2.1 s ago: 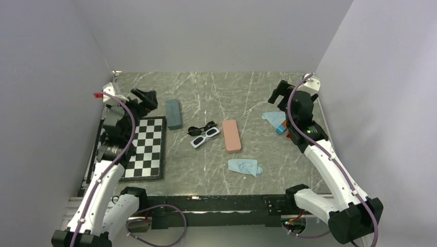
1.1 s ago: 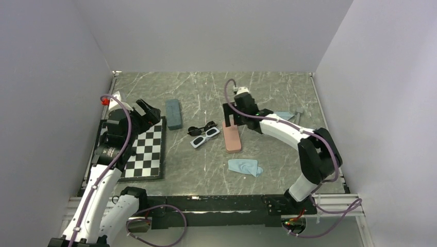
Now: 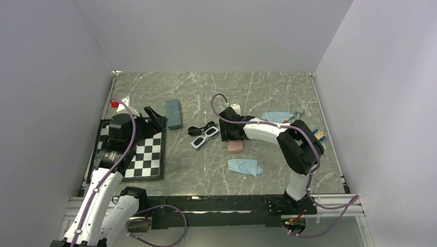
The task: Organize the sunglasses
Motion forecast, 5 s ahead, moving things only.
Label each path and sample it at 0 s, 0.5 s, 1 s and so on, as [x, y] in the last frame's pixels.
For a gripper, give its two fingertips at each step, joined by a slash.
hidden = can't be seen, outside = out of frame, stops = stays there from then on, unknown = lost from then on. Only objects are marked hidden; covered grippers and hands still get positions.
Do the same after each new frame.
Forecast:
pink glasses case: [234, 136] [223, 133] [212, 131] [210, 133] [209, 133] [210, 126] [211, 119] [213, 118] [210, 124] [210, 124] [204, 118]
robot's left gripper: [149, 125]/[166, 118] [177, 120]/[187, 123] [198, 121]/[203, 136] [203, 118]/[207, 133] [207, 118]/[209, 130] [204, 114]/[210, 122] [194, 114]/[206, 114] [179, 120]/[195, 121] [176, 123]/[193, 119] [191, 127]/[204, 125] [196, 124]/[198, 124]
robot's right gripper: [226, 138]/[239, 136] [213, 121]/[225, 117] [207, 135]/[211, 125] [209, 141]/[210, 129] [208, 141]/[209, 129] [208, 132]/[214, 122] [210, 122]/[222, 115] [216, 126]/[223, 109] [212, 131]/[214, 115] stops

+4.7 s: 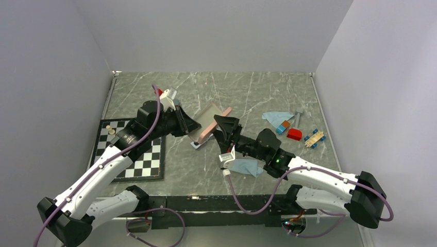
pink glasses case: [210, 123] [198, 114] [190, 118] [193, 124] [217, 127] [246, 132] [251, 137] [250, 139] [250, 139] [250, 137] [248, 133]
robot's left gripper: [198, 125]/[200, 125] [184, 116]/[187, 116] [177, 121]/[179, 120] [182, 127]/[184, 126] [204, 130]/[206, 130] [240, 135]/[242, 134] [236, 141]/[242, 140] [225, 146]/[238, 143] [220, 144]/[235, 142] [229, 138]/[236, 138] [232, 136]/[235, 136]
robot's right gripper: [211, 130]/[213, 118] [211, 130]/[220, 109] [202, 102]/[222, 97] [199, 118]/[218, 117] [223, 114]/[242, 118] [246, 117]/[264, 124] [256, 117]/[274, 126] [257, 119]/[275, 127] [257, 119]/[275, 127] [255, 121]/[274, 128] [254, 122]/[273, 129]

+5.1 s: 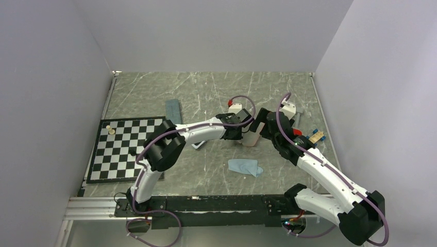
pink glasses case: [247, 132] [237, 129] stops
light blue cleaning cloth: [245, 167] [245, 167] [245, 167] [245, 167] [245, 167] [245, 167] [243, 167] [241, 167] [224, 177] [224, 179] [229, 177]
robot's left gripper: [231, 136]/[235, 136] [220, 141]/[232, 142] [217, 134]/[236, 137] [194, 149]/[212, 153] [199, 159]/[215, 162] [201, 161]/[217, 164] [204, 162]/[219, 165] [212, 161]/[227, 164] [197, 161]/[210, 167] [184, 172]/[199, 174] [200, 170]/[214, 173]
robot's right gripper: [254, 122]/[273, 129] [253, 123]/[272, 130] [253, 123]/[272, 129] [252, 148]/[270, 153] [248, 158]/[262, 162] [250, 163]/[258, 165] [249, 164]/[250, 164] [245, 163]/[245, 163] [222, 172]/[222, 172] [233, 170]/[234, 170] [236, 162]/[246, 161]

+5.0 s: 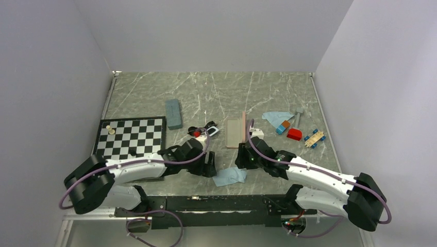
light blue cleaning cloth: [229, 177] [229, 177] [229, 177] [226, 177] [224, 177] [222, 177] [222, 177] [221, 169] [219, 164] [221, 174] [223, 172]
robot's left gripper: [203, 170]/[216, 173] [214, 174]/[220, 175] [210, 177]/[216, 178] [214, 176]/[214, 176] [207, 176]/[207, 176] [206, 176]/[206, 176] [205, 176]/[205, 176] [207, 168]/[207, 168] [211, 166]/[211, 166] [210, 171]/[210, 171] [213, 152]/[213, 152]
robot's right gripper: [236, 162]/[245, 161] [235, 161]/[243, 160] [233, 160]/[242, 158] [233, 165]/[241, 163] [226, 165]/[233, 163] [226, 168]/[231, 166] [225, 168]/[225, 168] [224, 156]/[224, 156] [227, 157]/[227, 157] [230, 164]/[230, 164] [231, 148]/[231, 148]

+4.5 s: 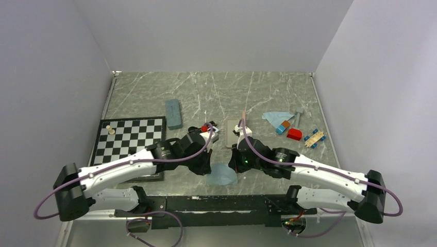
robot's left gripper: [210, 171]/[210, 171] [213, 152]/[213, 152] [212, 161]/[212, 161] [214, 165]/[214, 165] [215, 168]/[215, 168] [210, 171]/[214, 175] [203, 169]/[215, 173] [204, 171]/[214, 171] [206, 170]/[211, 170] [211, 170]/[214, 170] [215, 170]/[215, 170]
robot's right gripper: [230, 164]/[230, 164] [231, 148]/[231, 148] [233, 155]/[233, 155] [233, 162]/[233, 162] [233, 164]/[233, 164] [232, 172]/[239, 169] [233, 165]/[243, 164] [237, 169]/[245, 170] [236, 169]/[239, 169] stops

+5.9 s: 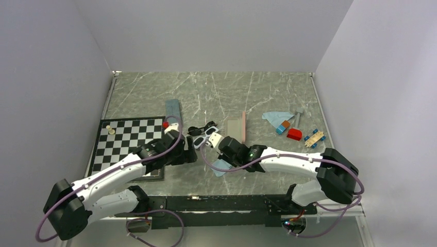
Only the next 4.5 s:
light blue cleaning cloth: [223, 166] [225, 163] [227, 158] [229, 151] [230, 143] [231, 136] [232, 134] stops
robot's left gripper: [177, 159]/[196, 157] [169, 156]/[188, 152] [165, 154]/[184, 149] [165, 155]/[183, 149] [164, 154]/[182, 148] stops
robot's right gripper: [230, 155]/[230, 155] [232, 149]/[232, 148] [230, 141]/[230, 141] [232, 139]/[232, 139] [233, 133]/[233, 132] [231, 128]/[231, 128] [233, 126]/[233, 126] [232, 122]/[232, 122] stops

